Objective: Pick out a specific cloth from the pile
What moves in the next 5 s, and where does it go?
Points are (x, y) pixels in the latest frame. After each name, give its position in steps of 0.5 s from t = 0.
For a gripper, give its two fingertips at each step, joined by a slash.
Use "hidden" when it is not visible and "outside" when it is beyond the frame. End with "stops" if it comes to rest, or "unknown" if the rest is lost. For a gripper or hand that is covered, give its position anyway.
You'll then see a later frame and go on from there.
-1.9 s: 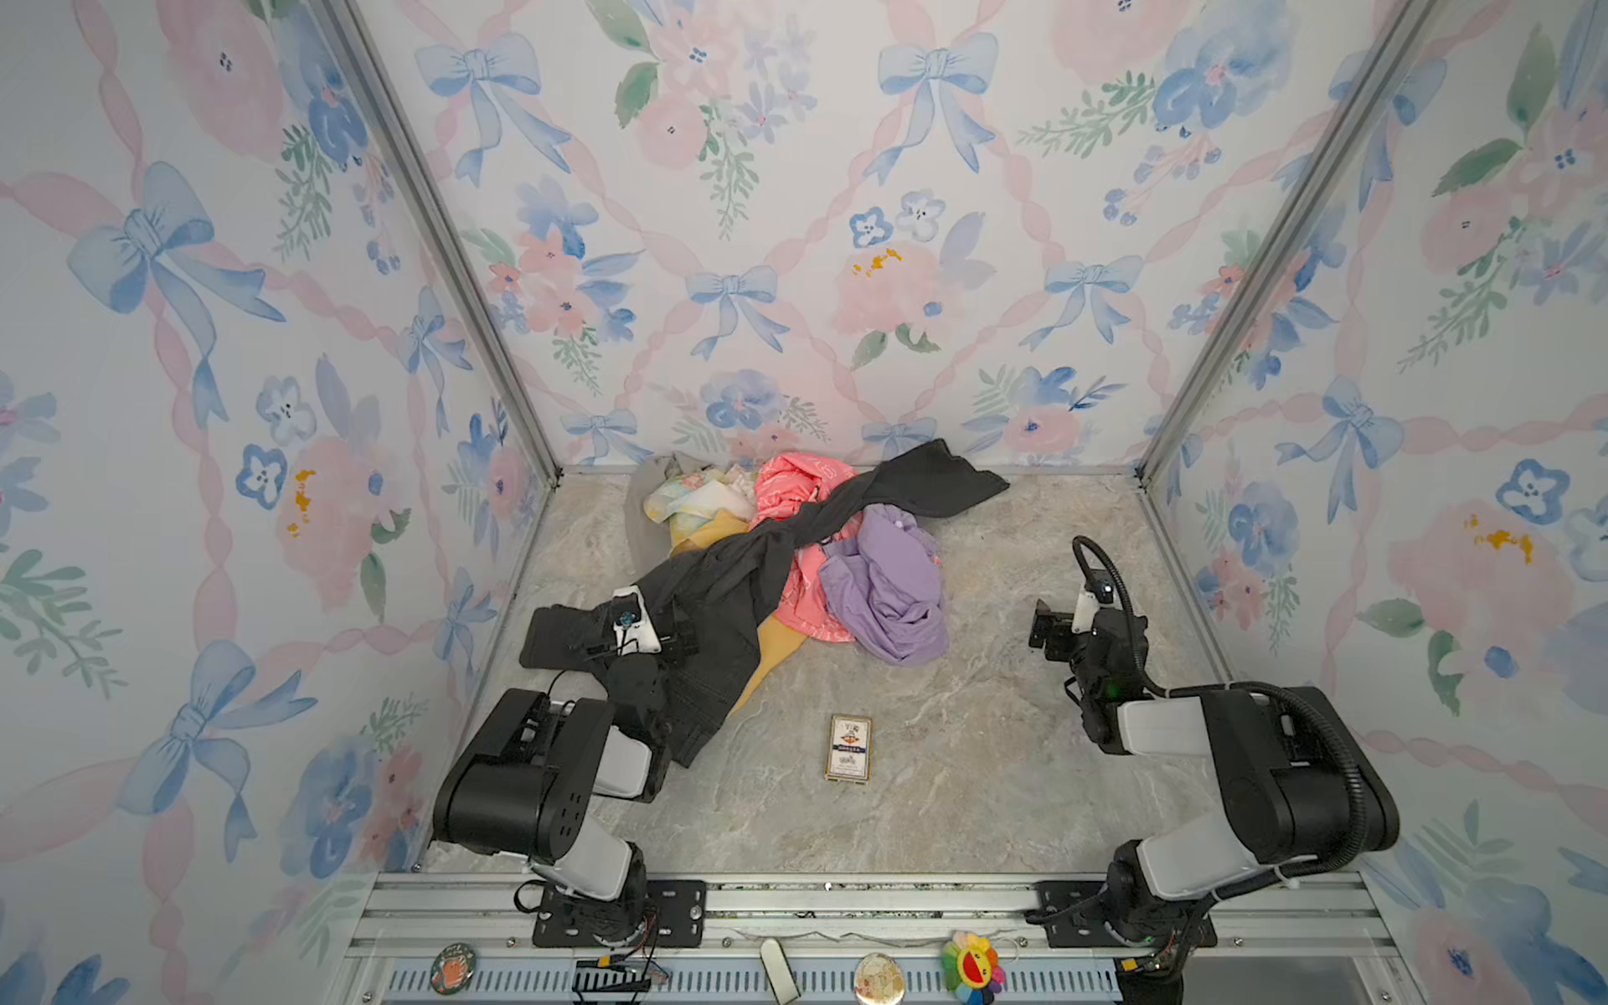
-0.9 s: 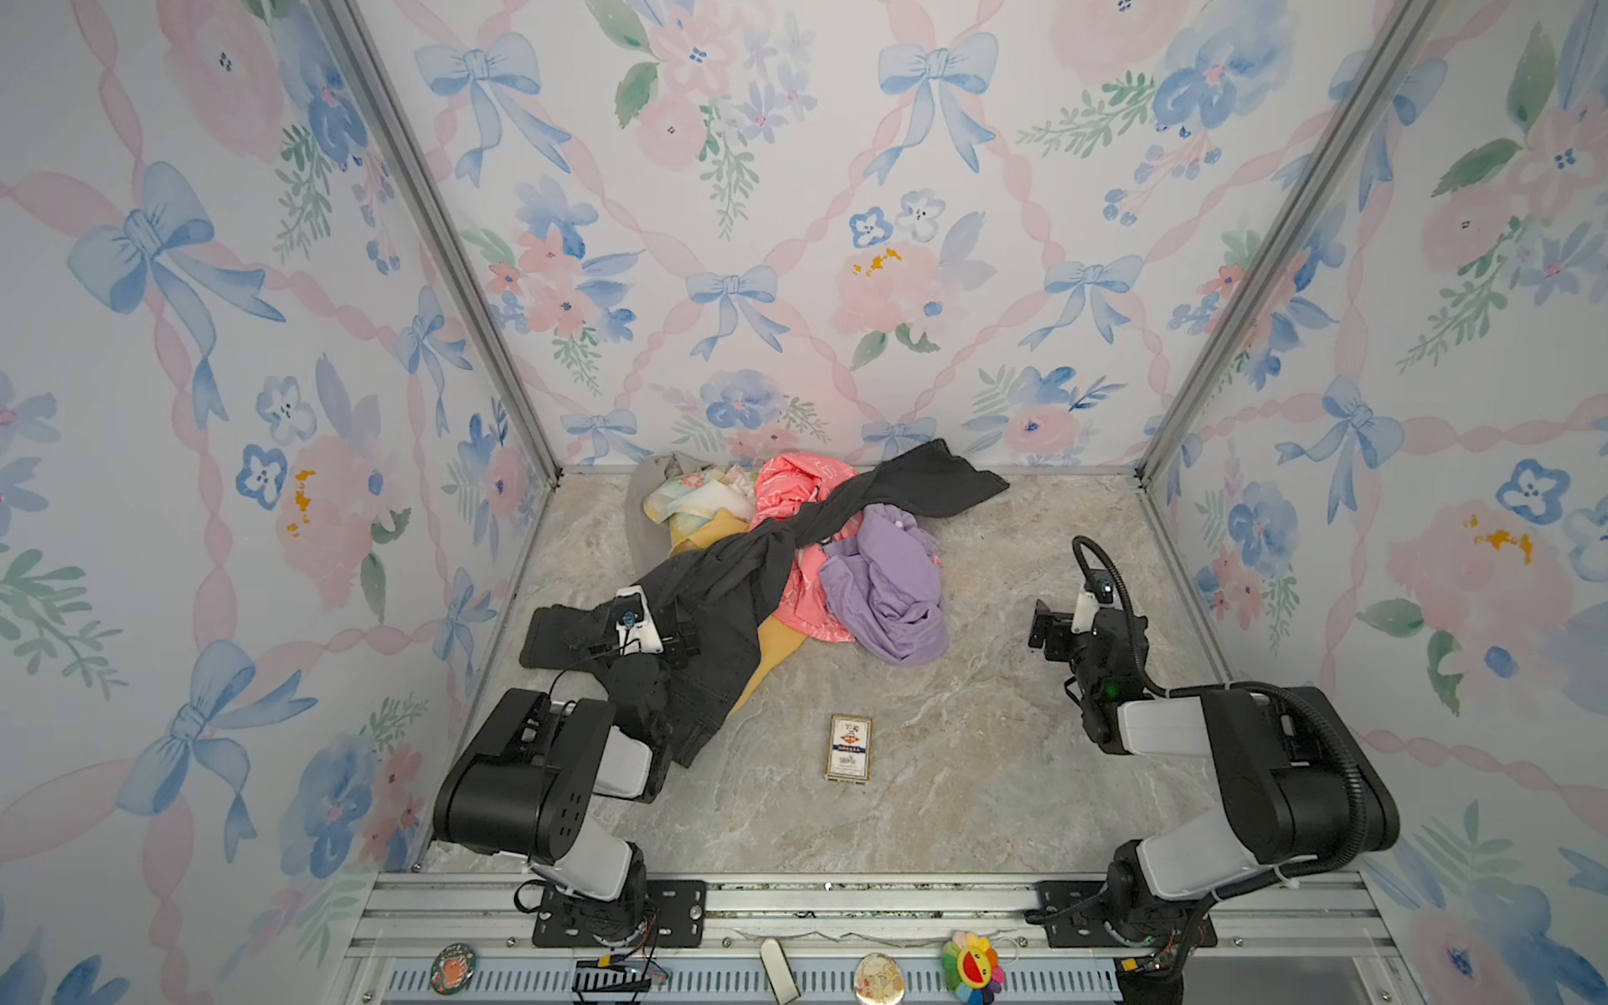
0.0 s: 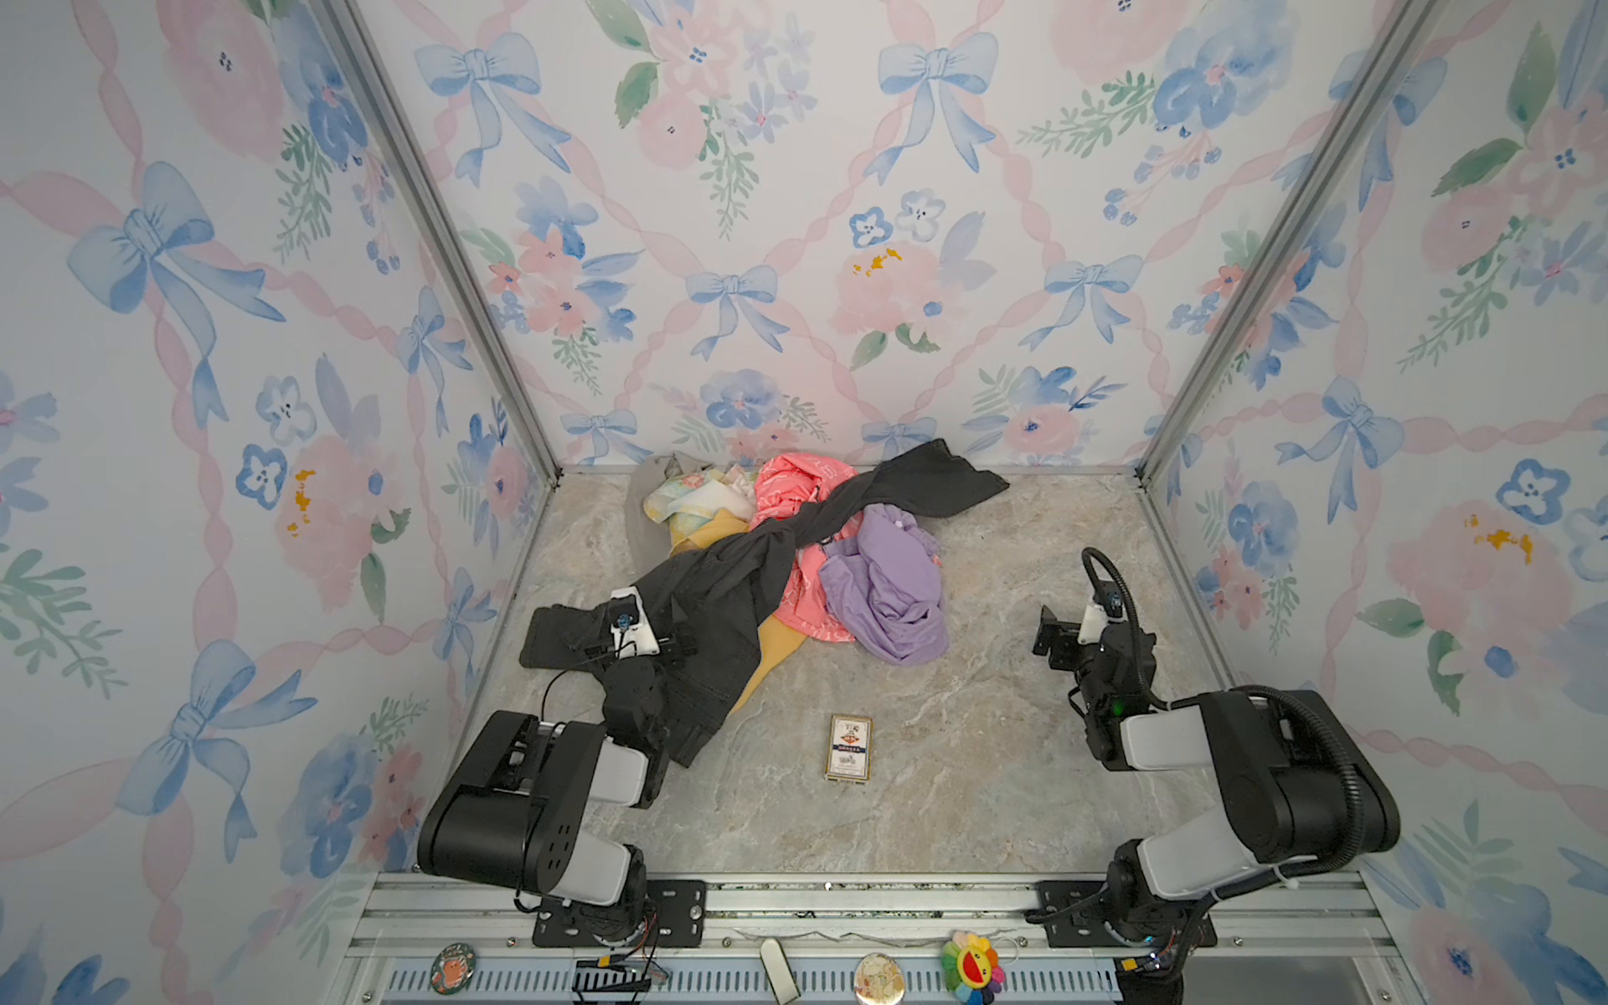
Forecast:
robot's left gripper: (610, 611)/(675, 599) (590, 589)/(658, 570) (614, 544)/(680, 529) (625, 527)/(685, 508) (681, 472)/(736, 457) (762, 460)/(814, 451) (762, 473)/(811, 464) (771, 479)/(815, 471) (768, 485)/(803, 484) (787, 483)/(799, 483) (779, 490)/(810, 491)
robot's right gripper: (1046, 610)/(1107, 616) (1065, 596)/(1132, 608) (1092, 553)/(1163, 573) (1016, 504)/(1089, 511) (896, 598)/(955, 568) (904, 637)/(960, 599) (912, 655)/(968, 618) stops

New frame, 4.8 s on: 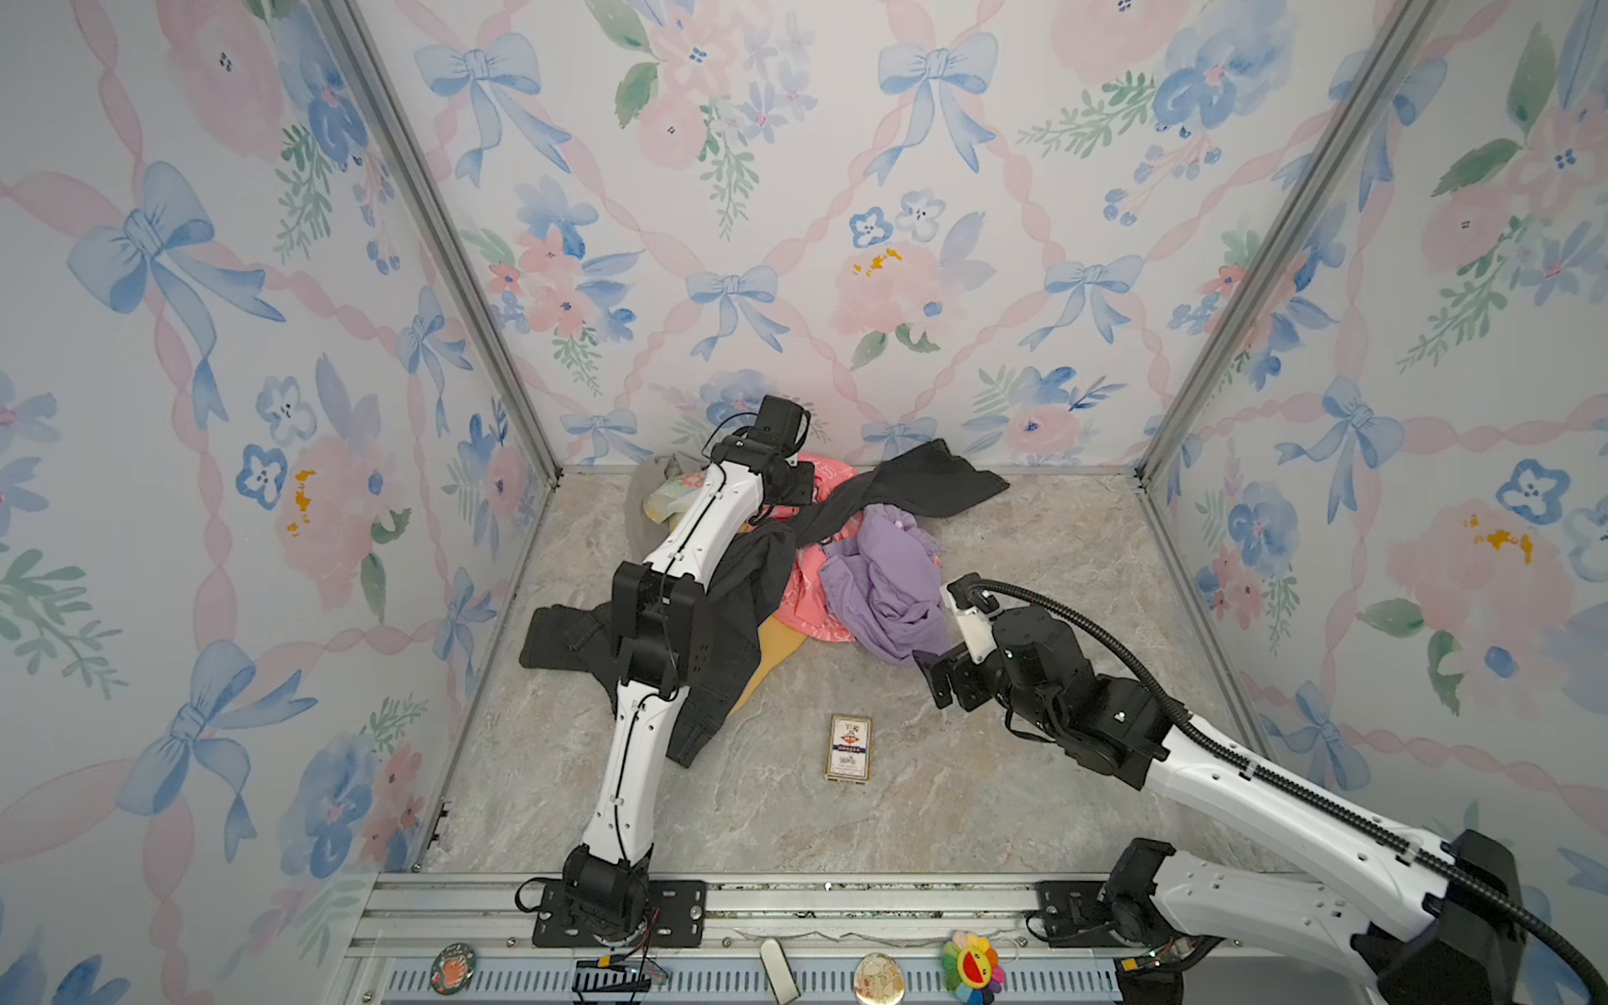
pink patterned cloth: (807, 538) (807, 538) (807, 538) (808, 508) (782, 449) (741, 419) (735, 431) (752, 452) (755, 461) (758, 466) (773, 451)
robot's left gripper: (785, 490)/(803, 491) (778, 489)/(818, 490) (800, 488)/(802, 488) (800, 444)/(802, 444) (770, 370)/(772, 370) (715, 282)/(717, 282) (734, 295)/(736, 295) (762, 340)/(764, 339) (778, 369)/(780, 368) (774, 374)/(776, 374) (728, 381)/(776, 379)
robot's right gripper: (915, 655)/(973, 620) (915, 656)/(973, 621) (916, 655)/(975, 620) (918, 653)/(978, 619) (914, 632)/(977, 601) (879, 580)/(941, 548) (799, 511)/(856, 472) (762, 438)/(817, 411) (764, 420)/(799, 405) (773, 394)/(775, 394) (787, 359)/(788, 359)

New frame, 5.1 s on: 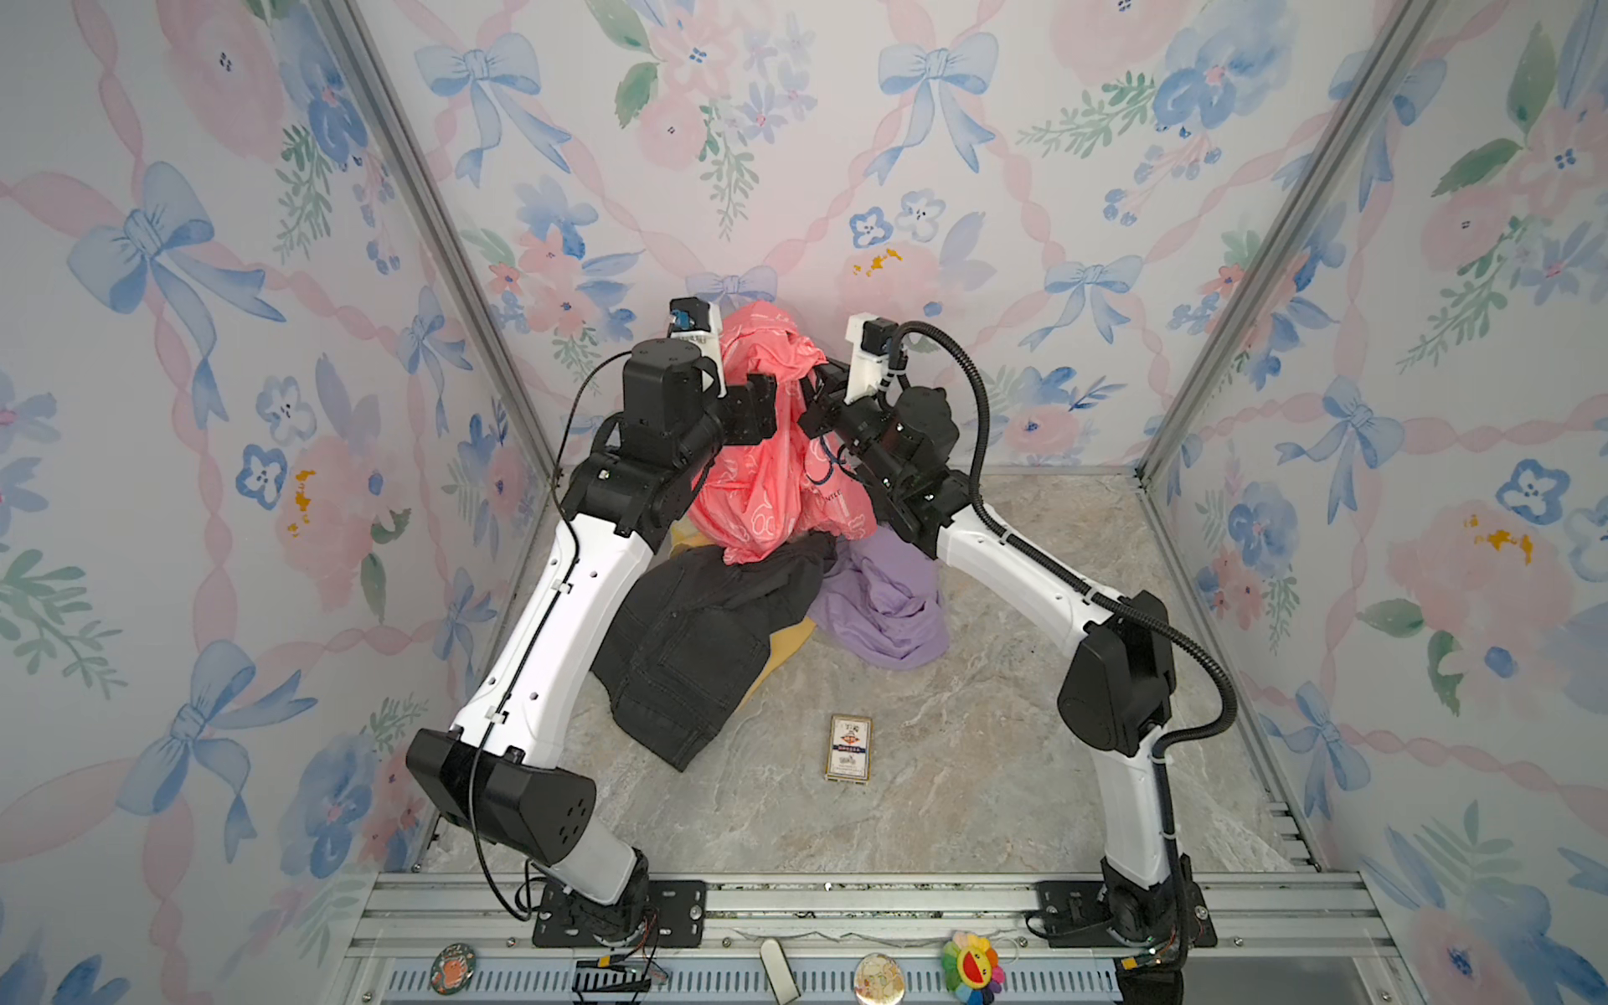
pink patterned cloth: (776, 447) (859, 412) (945, 434) (1031, 457) (1089, 486) (1105, 527) (1099, 548) (1088, 565) (1082, 568) stops
robot's left gripper: (718, 384)/(772, 381) (708, 405)/(777, 401) (732, 434)/(798, 437) (801, 499)/(861, 518) (841, 533)/(897, 561) (831, 532)/(888, 557) (827, 532)/(884, 556) (825, 534)/(881, 558) (825, 537)/(881, 561) (819, 539)/(874, 561) (804, 534)/(861, 553)
robot's right gripper: (798, 348)/(800, 347) (872, 301)/(873, 300) (1014, 252)/(1016, 252) (1131, 302)/(1134, 303) (1159, 377)/(1162, 378) (1173, 423)/(1175, 424) (1154, 446)/(1156, 446) (1119, 470)/(1121, 471) (1096, 496)/(1098, 497) (1077, 488)/(1089, 491) (1106, 397)/(1163, 409)

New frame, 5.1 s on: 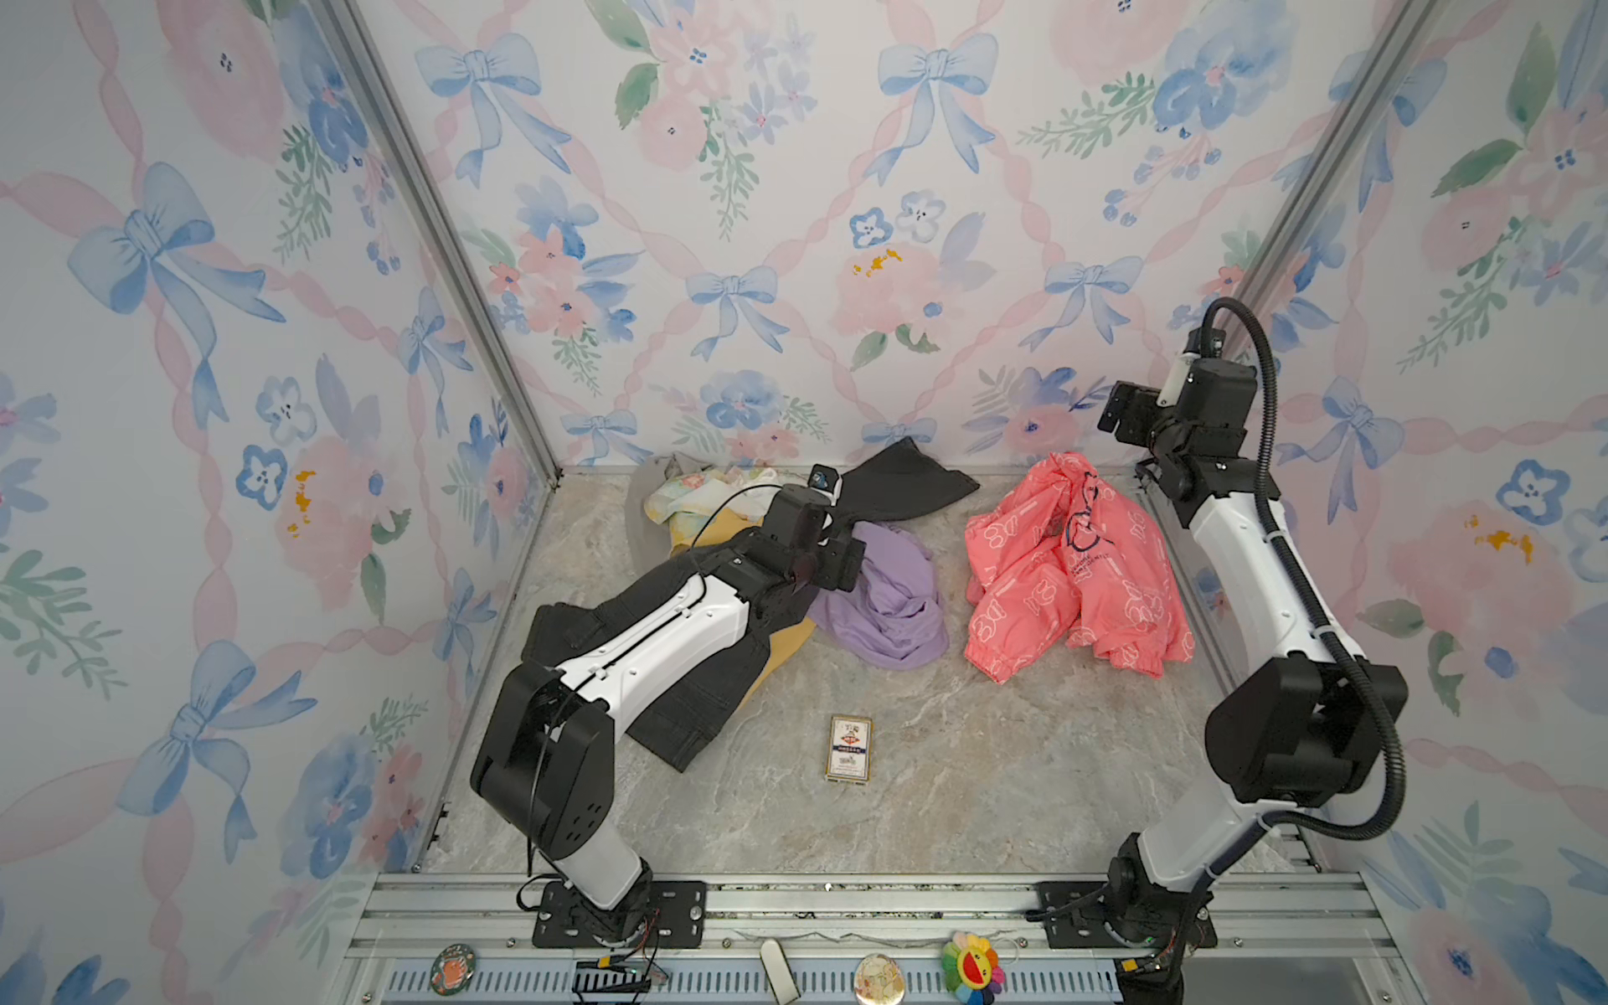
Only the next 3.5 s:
robot's left gripper: (797, 531)/(856, 548) (719, 495)/(791, 503) (642, 550)/(710, 539) (623, 584)/(687, 571) (621, 604)/(685, 593) (597, 616)/(661, 599) stops
robot's right gripper: (1112, 390)/(1180, 404) (1116, 495)/(1196, 504) (1078, 599)/(1147, 609) (1058, 610)/(1122, 619) (1048, 611)/(1111, 618) (1050, 610)/(1112, 618) (1046, 606)/(1108, 612) (1034, 601)/(1094, 603)

